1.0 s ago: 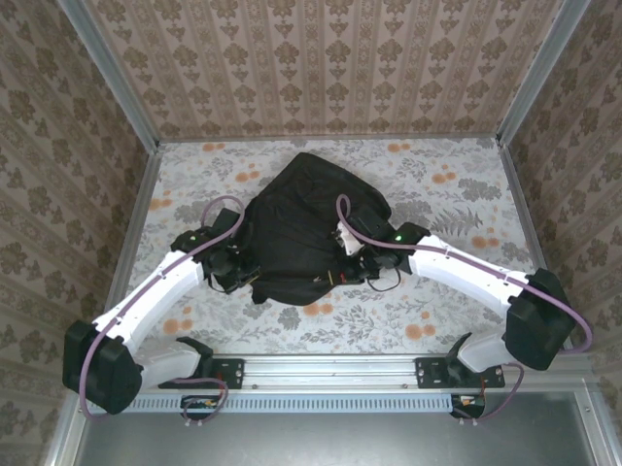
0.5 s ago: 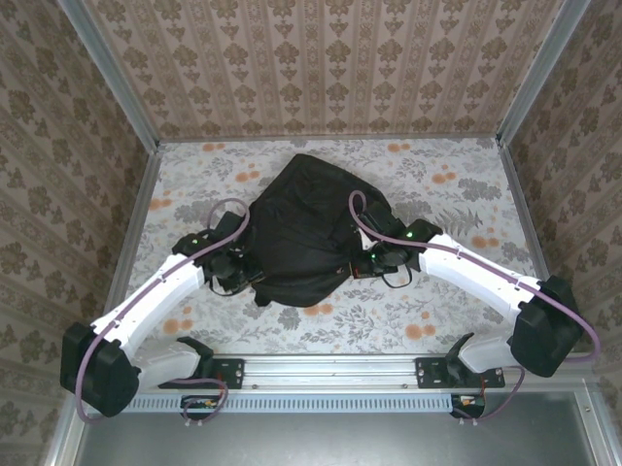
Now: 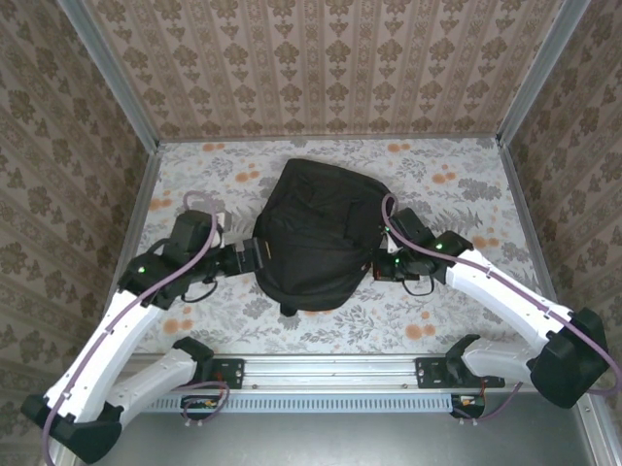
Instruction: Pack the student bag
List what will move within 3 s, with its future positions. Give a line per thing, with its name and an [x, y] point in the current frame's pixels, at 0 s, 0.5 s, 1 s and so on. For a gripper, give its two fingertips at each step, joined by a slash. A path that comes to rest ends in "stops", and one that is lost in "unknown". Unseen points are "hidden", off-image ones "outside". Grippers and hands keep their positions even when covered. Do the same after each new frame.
black backpack: [320, 233] [335, 239] stops
robot's left gripper: [230, 260]/[264, 252] [217, 247]/[251, 241] [217, 236]/[251, 237] [195, 221]/[231, 221] [176, 231]/[209, 224] [183, 219]/[217, 216] [183, 220]/[217, 217]
robot's right gripper: [376, 272]/[377, 272] [405, 265]/[405, 265] [404, 265]/[411, 268] [418, 216]/[451, 228] [431, 215]/[468, 222] [426, 216]/[460, 221] [423, 212]/[457, 216]

